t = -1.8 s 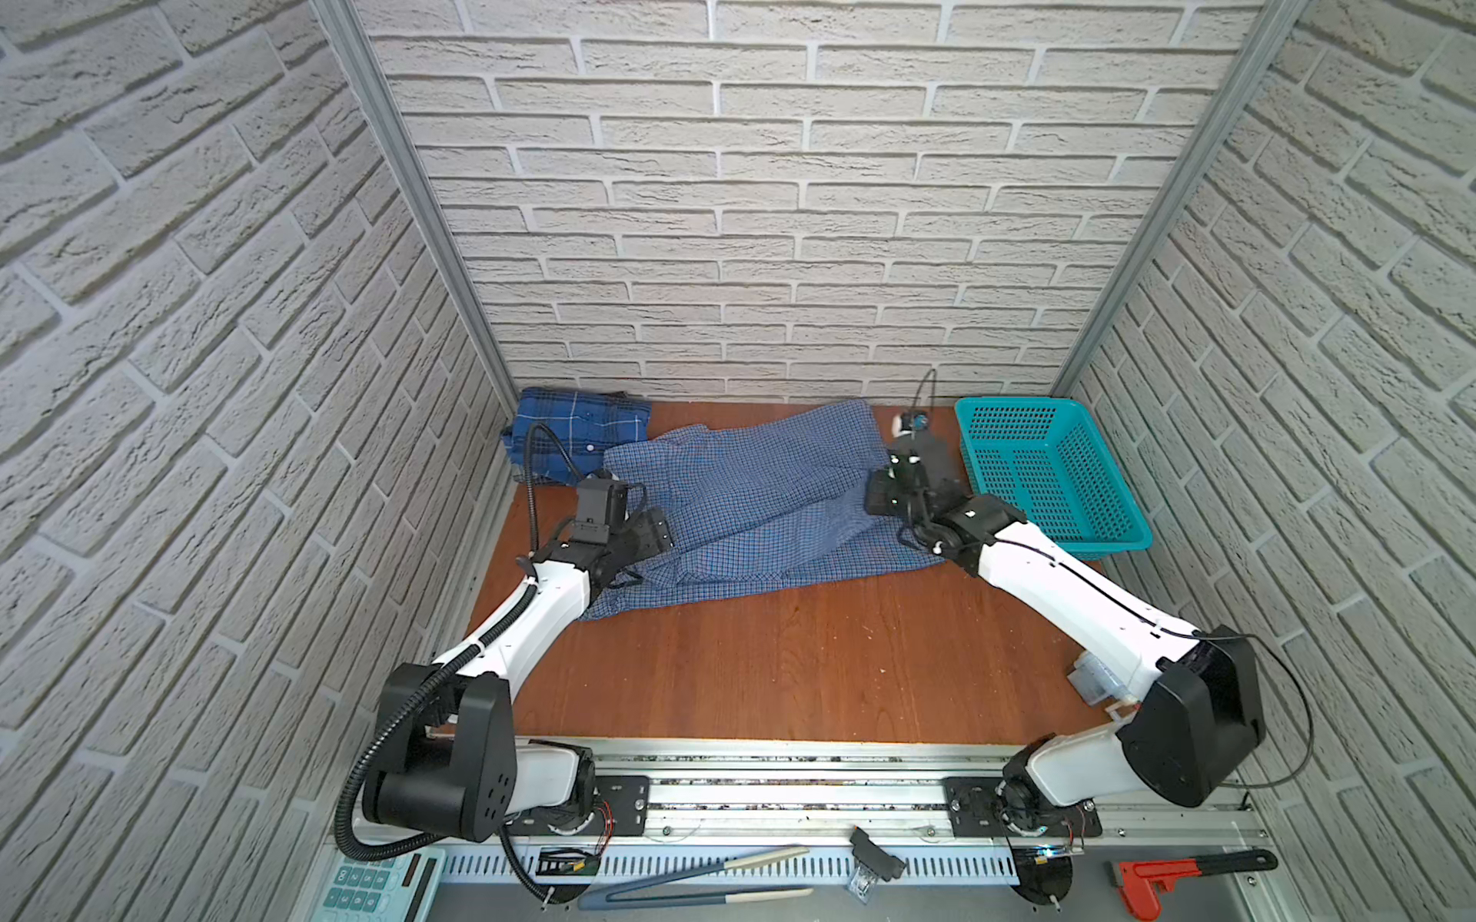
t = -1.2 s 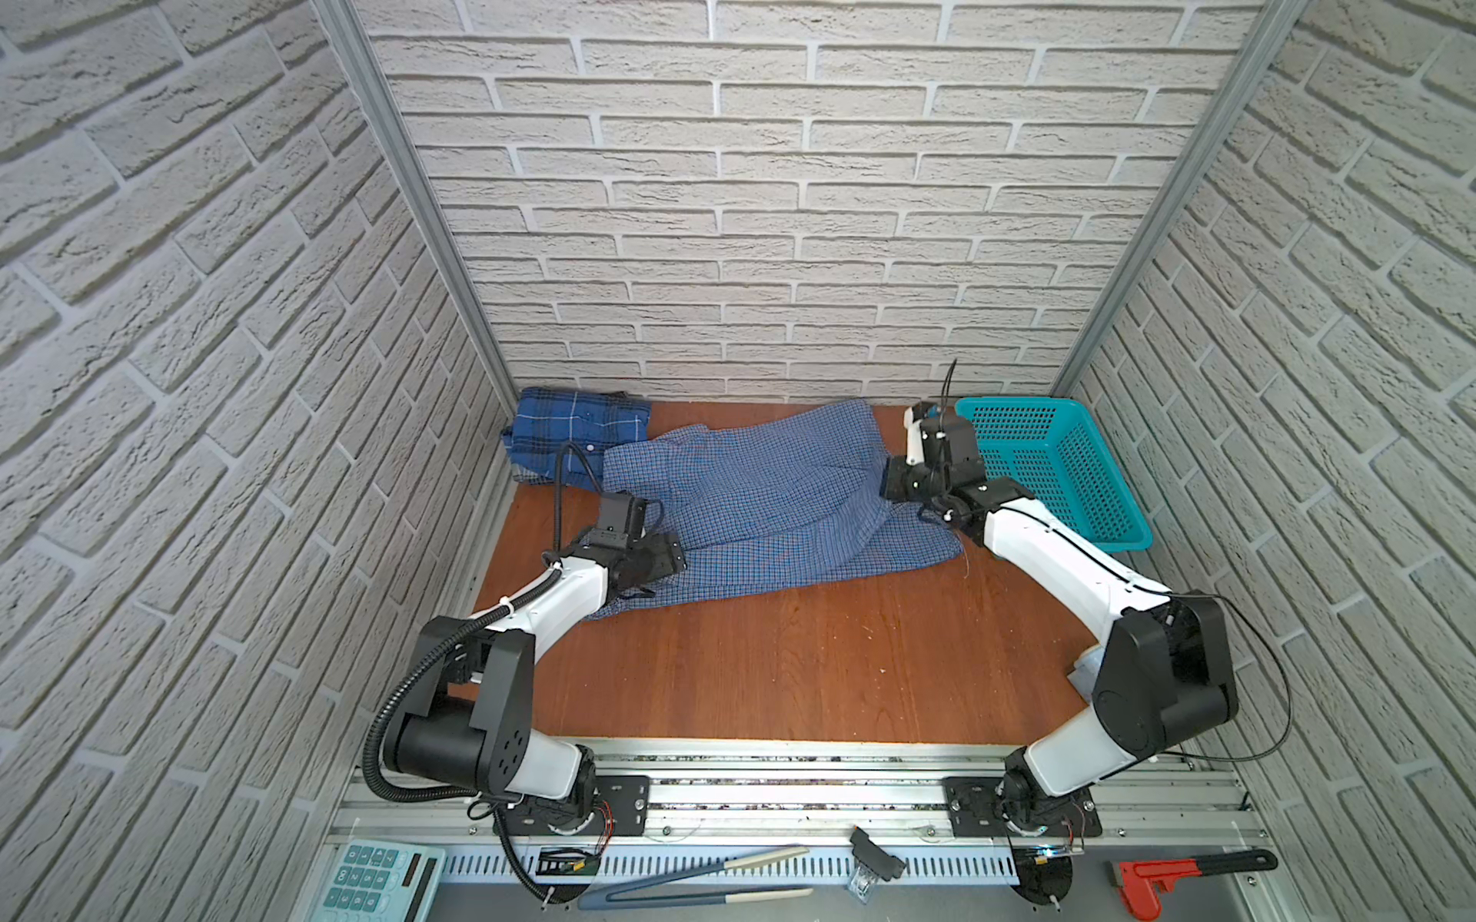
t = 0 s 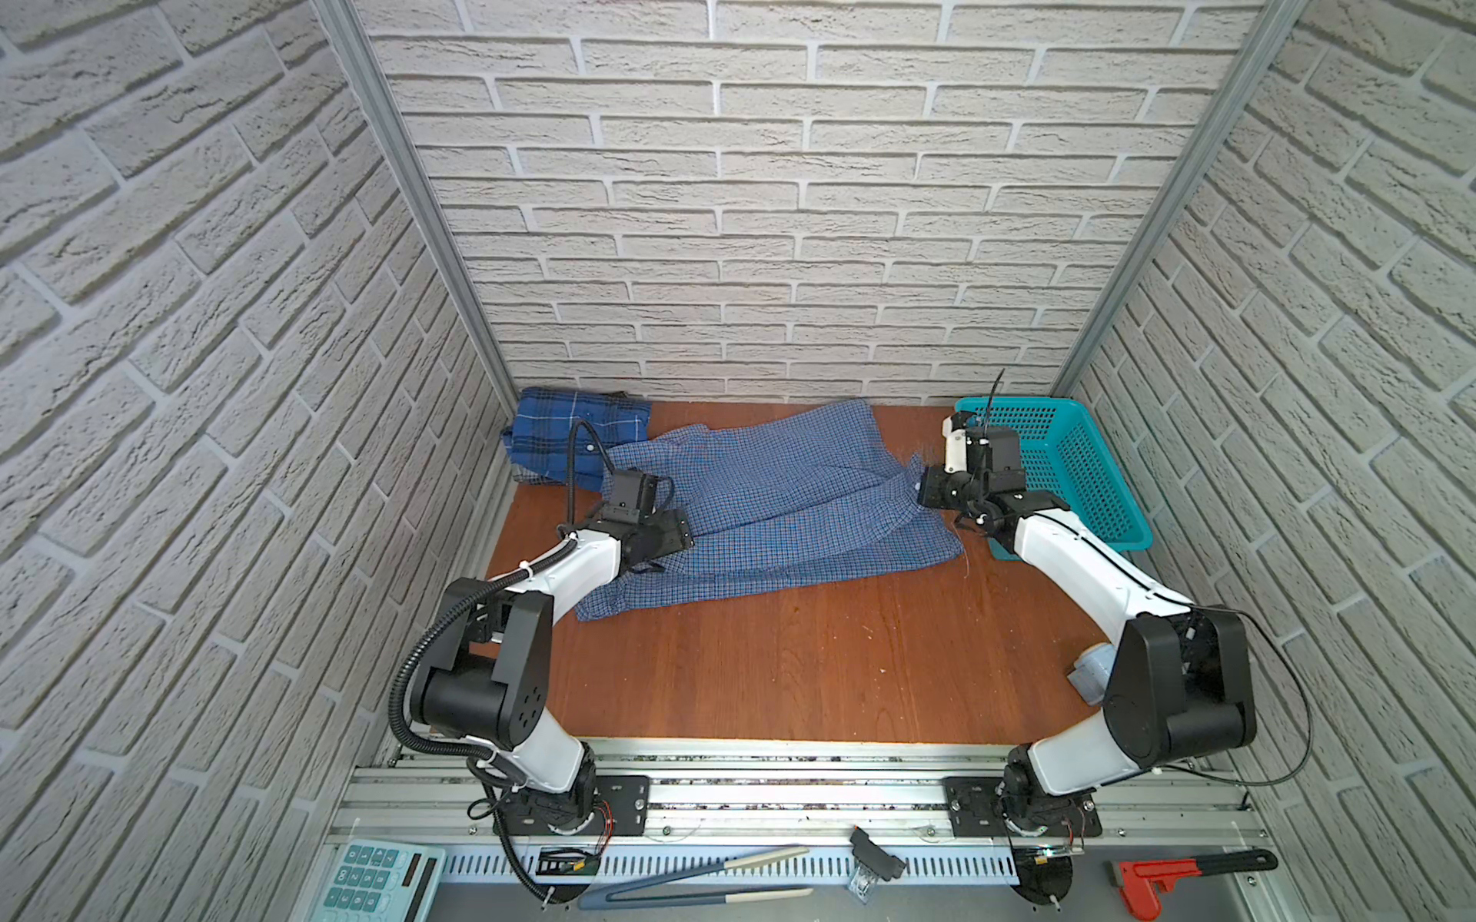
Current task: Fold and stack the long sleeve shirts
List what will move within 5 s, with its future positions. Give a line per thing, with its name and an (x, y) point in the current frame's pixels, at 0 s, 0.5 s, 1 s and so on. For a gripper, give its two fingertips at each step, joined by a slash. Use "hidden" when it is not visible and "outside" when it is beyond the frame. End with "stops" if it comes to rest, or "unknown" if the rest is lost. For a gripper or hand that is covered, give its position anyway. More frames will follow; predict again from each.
blue checked long sleeve shirt: (768, 512) (768, 512) (768, 512) (768, 512) (768, 512) (775, 523) (786, 570) stops
left gripper: (690, 542)/(685, 523) (683, 574)/(678, 556) (671, 544)/(664, 523) (685, 579)/(680, 558) (717, 554)/(712, 533) (732, 572)/(729, 553) (726, 626)/(726, 604) (700, 601)/(702, 580) (671, 554)/(674, 535) (641, 507)/(646, 491) (657, 501)/(663, 485)
right gripper: (922, 498)/(922, 484) (936, 502)/(936, 489) (936, 530)/(936, 514) (929, 513)/(929, 491) (872, 541)/(872, 521) (876, 582)/(876, 565) (898, 577)/(898, 557) (892, 550)/(891, 529) (881, 519)/(877, 500) (870, 489)/(863, 470) (866, 483)/(857, 464)

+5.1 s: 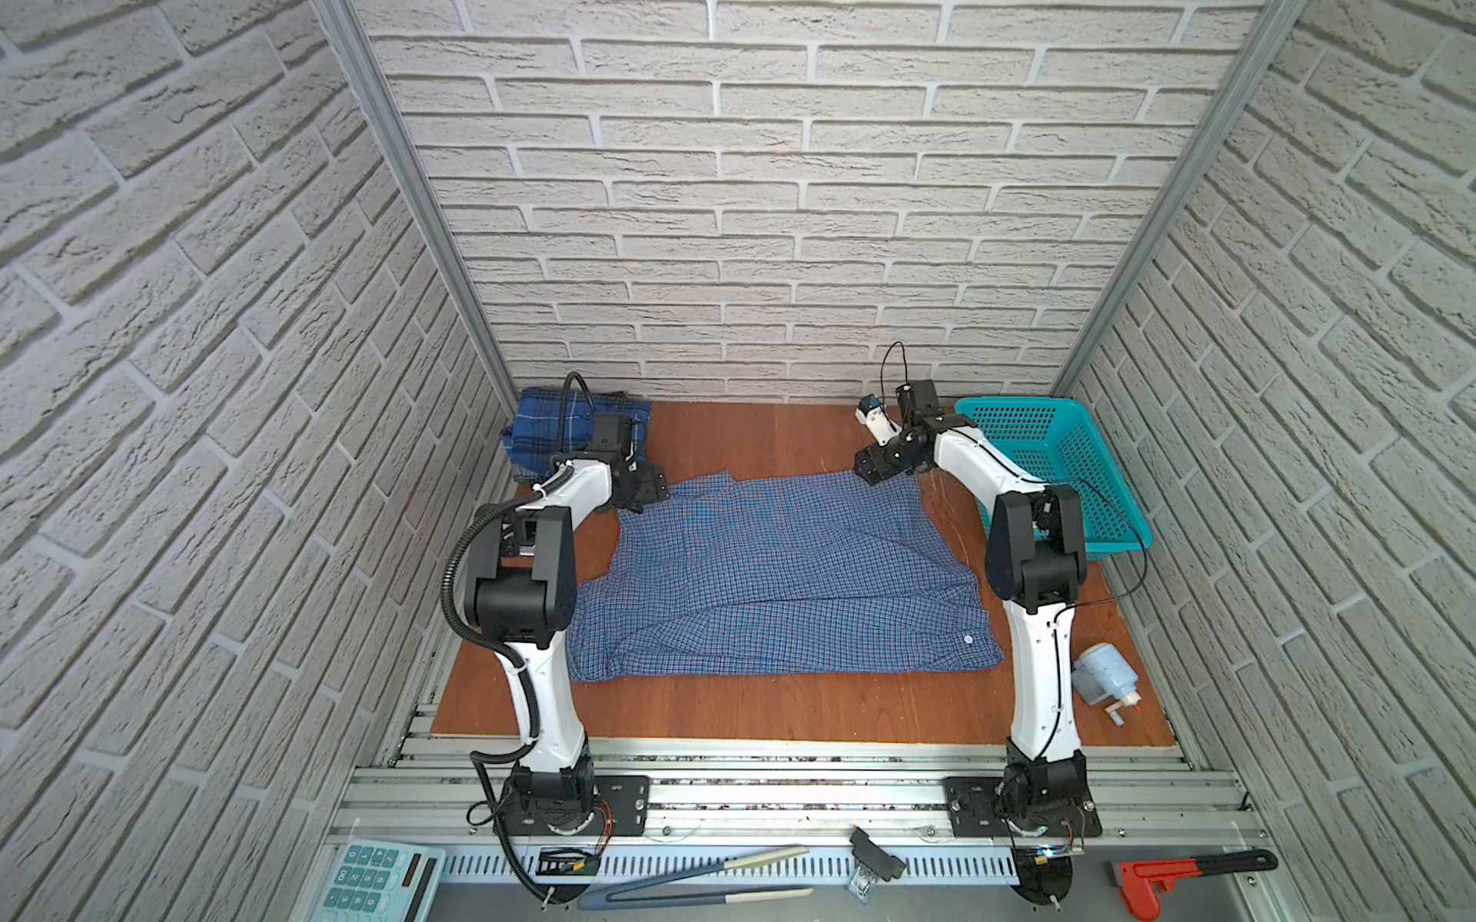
left gripper: (660, 500)/(667, 484) (653, 502)/(660, 493) (648, 522)/(652, 513) (641, 552)/(643, 542) (633, 588)/(636, 576) (633, 589)/(636, 579) (634, 576)/(637, 567) (636, 548)/(638, 539) (638, 516)/(641, 507) (640, 508)/(643, 499) (640, 542)/(643, 532)
right gripper: (865, 482)/(856, 463) (872, 491)/(863, 479) (902, 514)/(895, 500) (922, 549)/(917, 534) (932, 591)/(931, 575) (935, 602)/(937, 585) (936, 601)/(938, 587) (932, 576)/(934, 563) (926, 544)/(928, 532) (936, 514)/(938, 502) (944, 529)/(946, 517)

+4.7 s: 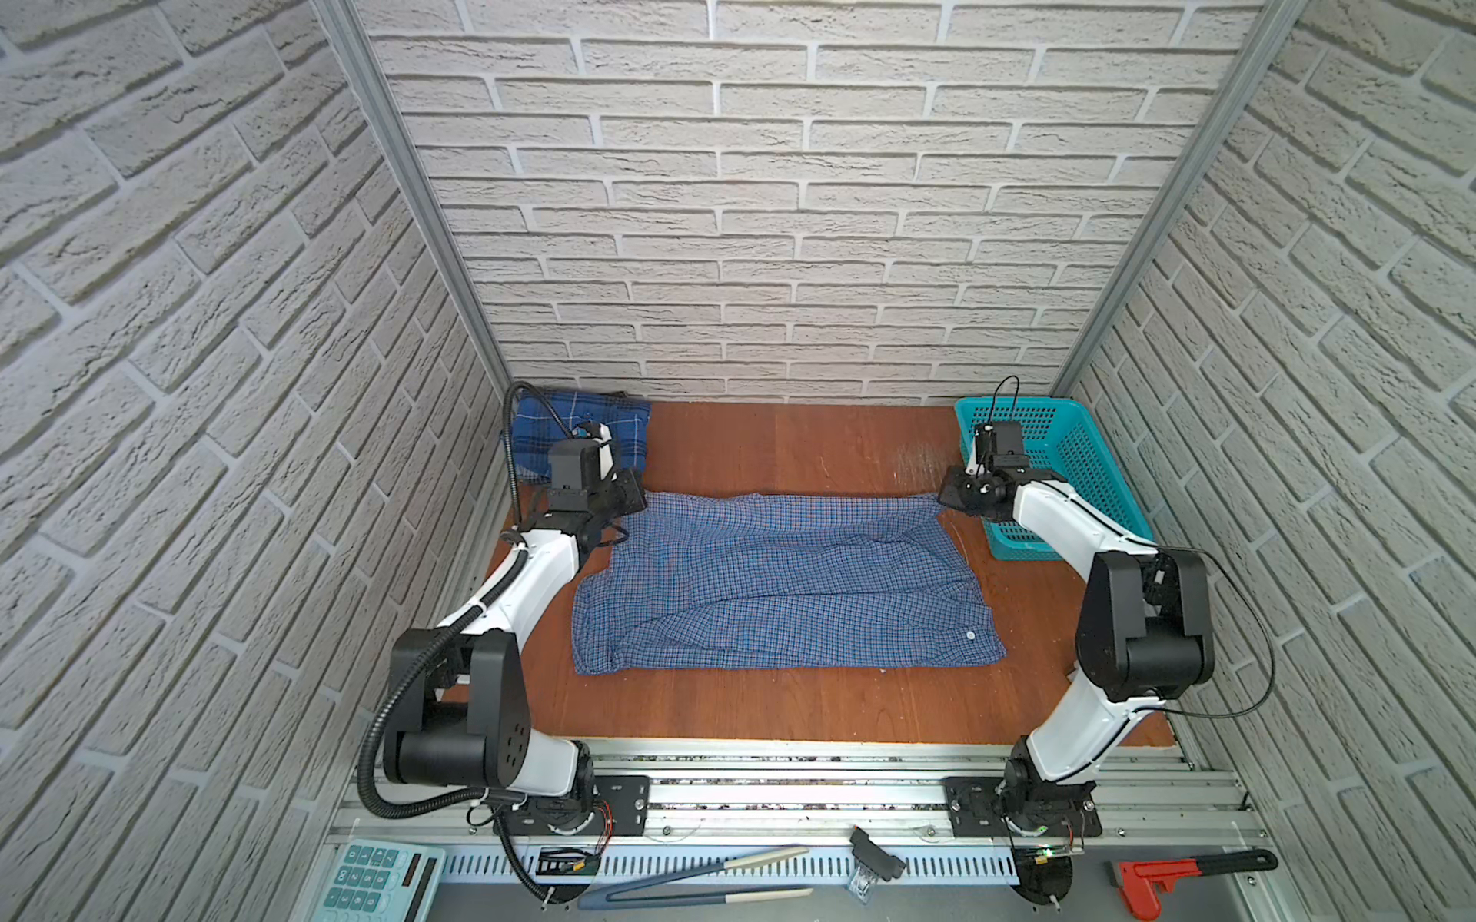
left gripper: (641, 507)/(643, 498) (640, 565)/(642, 554) (639, 622)/(641, 611) (637, 634)/(637, 618) (676, 507)/(671, 484) (704, 511)/(705, 493) (733, 515)/(739, 502) (761, 519)/(773, 512) (744, 584)/(755, 577) (750, 625)/(759, 613) (713, 622)/(722, 609)
right gripper: (941, 502)/(943, 491) (946, 546)/(948, 534) (950, 590)/(952, 576) (962, 590)/(964, 572) (890, 585)/(890, 569) (890, 589)/(890, 573) (890, 593)/(890, 577) (890, 597)/(890, 581) (880, 587)/(880, 570) (839, 546)/(837, 528) (766, 532)/(766, 514)

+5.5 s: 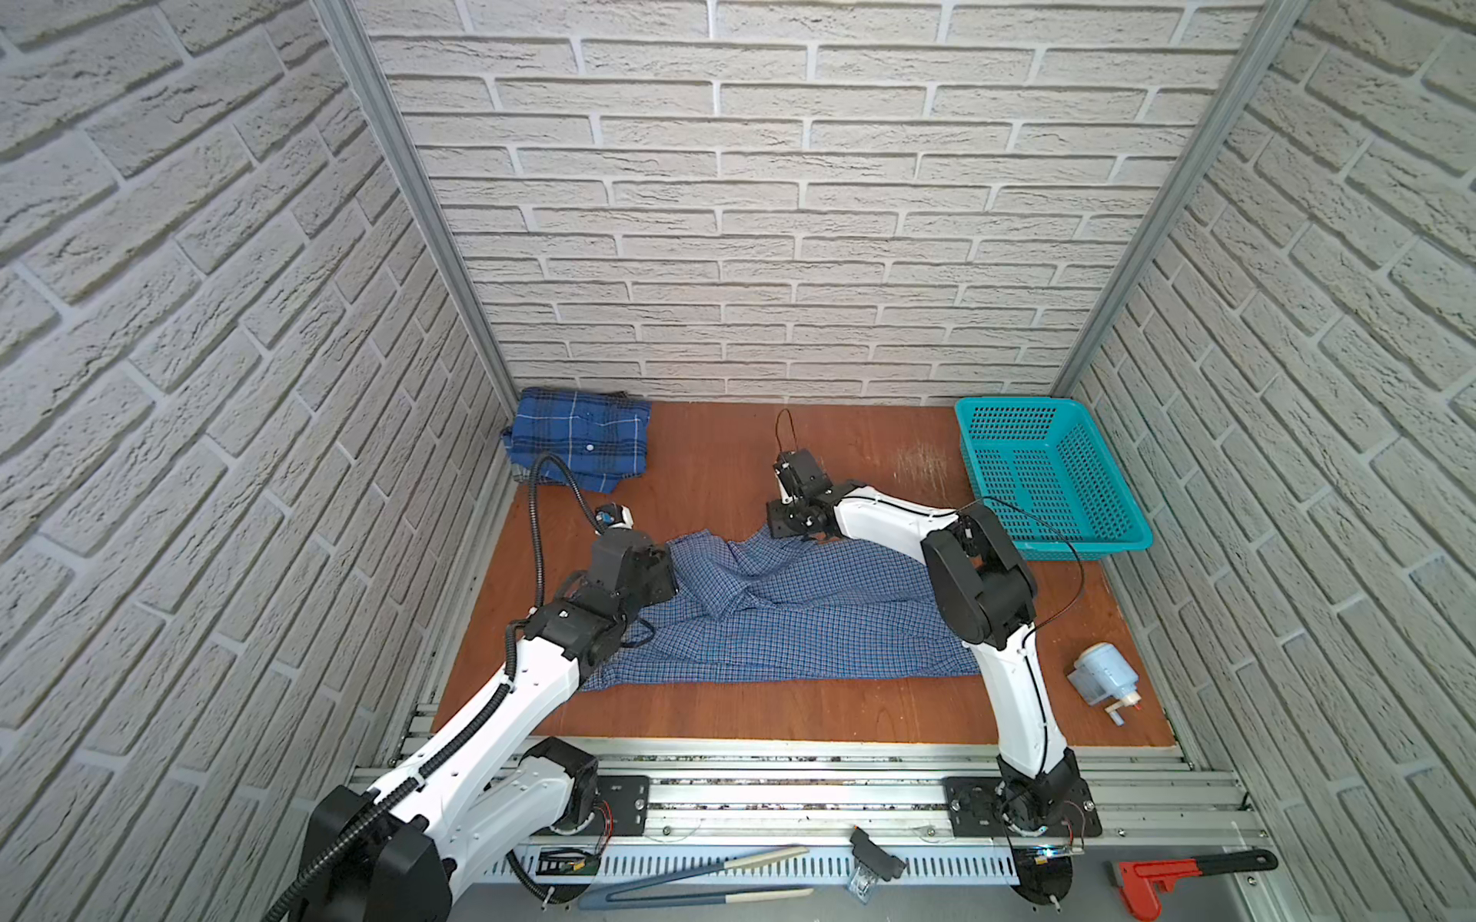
blue checked long sleeve shirt: (786, 613) (786, 612) (785, 607) (789, 608) (789, 610) (789, 611) (790, 610) (796, 604) (835, 599) (863, 598) (856, 604)
left gripper: (669, 597)/(673, 576) (665, 585)/(665, 562) (653, 567)/(651, 546) (666, 578)/(663, 557) (695, 594)/(698, 574) (726, 611)/(733, 592) (710, 621)/(717, 604) (710, 629)/(717, 615) (748, 550)/(755, 538) (770, 514)/(775, 496) (778, 535)/(784, 519)
right gripper: (773, 537)/(768, 519) (772, 536)/(764, 523) (819, 514)/(810, 504) (933, 557)/(930, 544) (940, 565)/(938, 550) (939, 569)/(936, 553) (923, 582)/(919, 566) (890, 565)/(889, 549) (900, 590)/(903, 572) (900, 621)/(902, 601) (865, 647)/(865, 626)

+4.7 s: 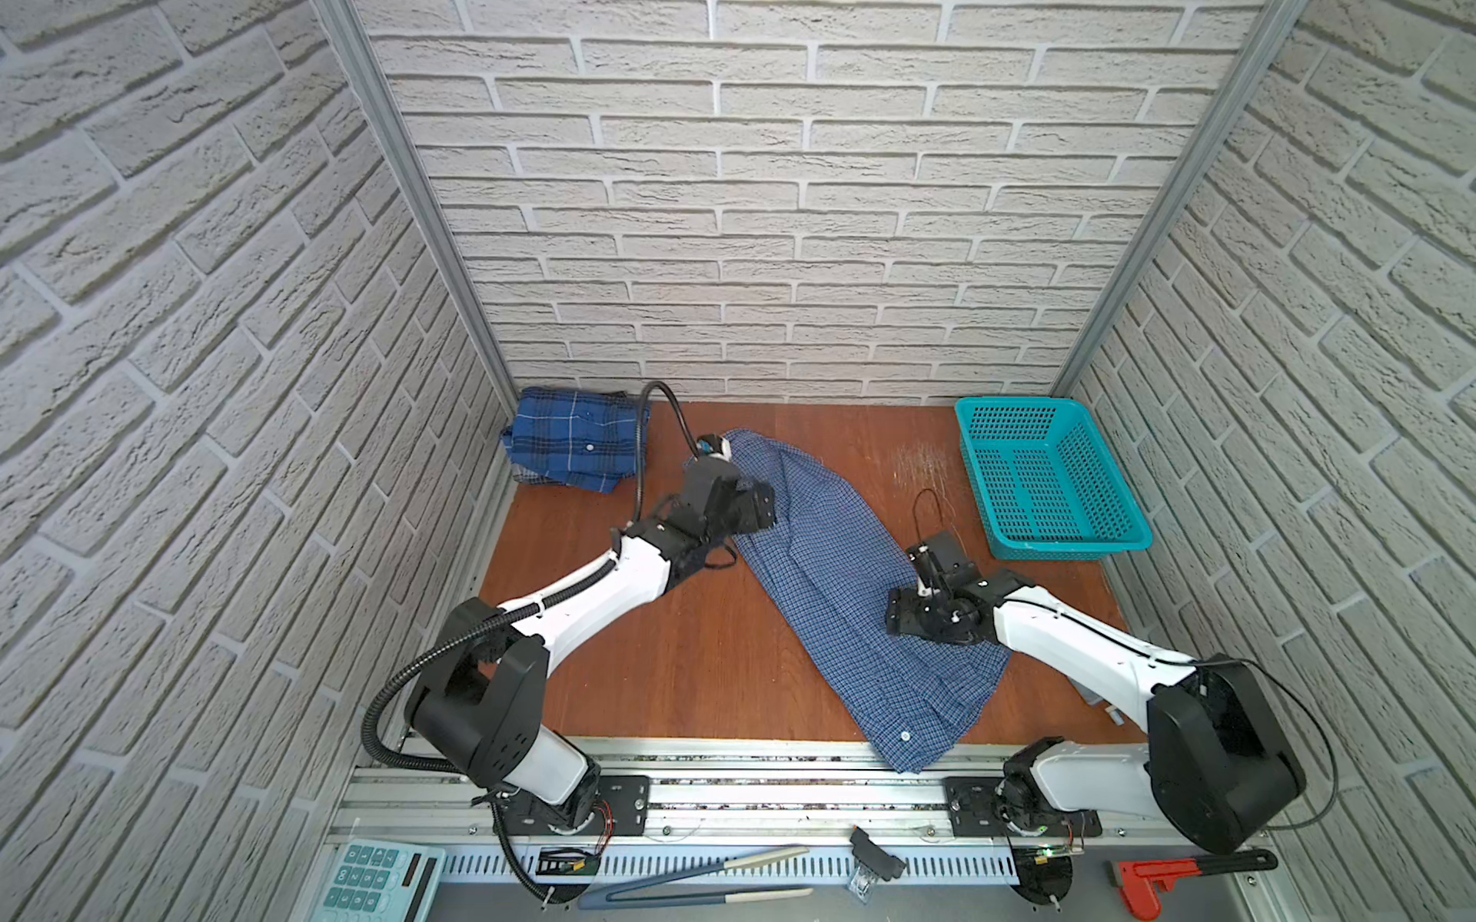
blue checked long sleeve shirt: (865, 599) (849, 607) (836, 605) (829, 605) (827, 607) (826, 609) (826, 611) (826, 611) (825, 602) (824, 580) (824, 557)
left gripper: (768, 526)/(773, 505) (785, 541)/(792, 528) (770, 535)/(773, 517) (769, 589)/(772, 566) (784, 687)/(789, 660) (791, 777)/(799, 746) (786, 779)/(793, 748) (788, 773)/(796, 745) (789, 753)/(798, 727) (791, 711)/(798, 690) (793, 669)/(798, 653)
right gripper: (890, 627)/(890, 606) (848, 660)/(848, 639) (855, 683)/(855, 659) (864, 704)/(864, 679) (867, 724)/(866, 701) (872, 744)/(869, 721) (880, 746)/(876, 725) (883, 745)/(880, 726) (884, 732)/(882, 714) (880, 702)/(879, 685) (876, 671)/(875, 655)

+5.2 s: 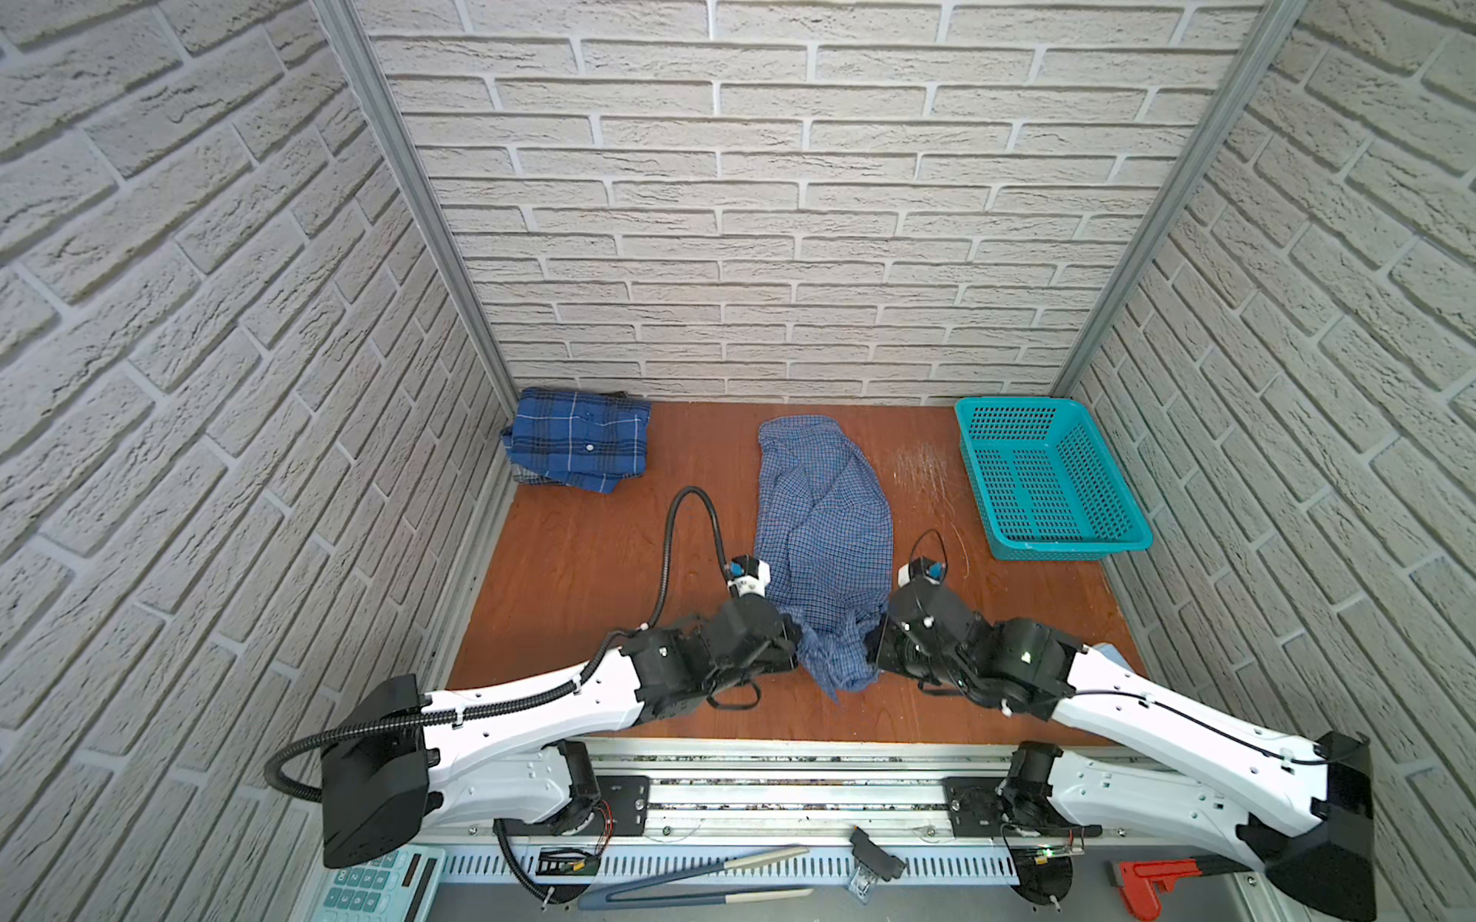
blue checked long sleeve shirt: (823, 549) (820, 518) (817, 509) (816, 509) (816, 509) (818, 535) (819, 561) (817, 562) (815, 562) (820, 571) (824, 578)
left gripper: (793, 652)/(798, 638) (777, 560)/(782, 548) (768, 496)/(772, 483) (757, 527)/(758, 510) (784, 551)/(784, 535) (782, 598)/(784, 578) (780, 645)/(784, 622) (762, 652)/(765, 629) (768, 658)/(772, 641) (774, 637)/(778, 622) (773, 601)/(777, 587)
right gripper: (874, 659)/(874, 643) (869, 552)/(870, 538) (871, 484)/(873, 469) (843, 526)/(845, 508) (842, 546)/(842, 530) (851, 601)/(850, 583) (860, 656)/(857, 635) (873, 661)/(870, 638) (865, 662)/(863, 644) (878, 645)/(876, 630) (890, 611)/(888, 597)

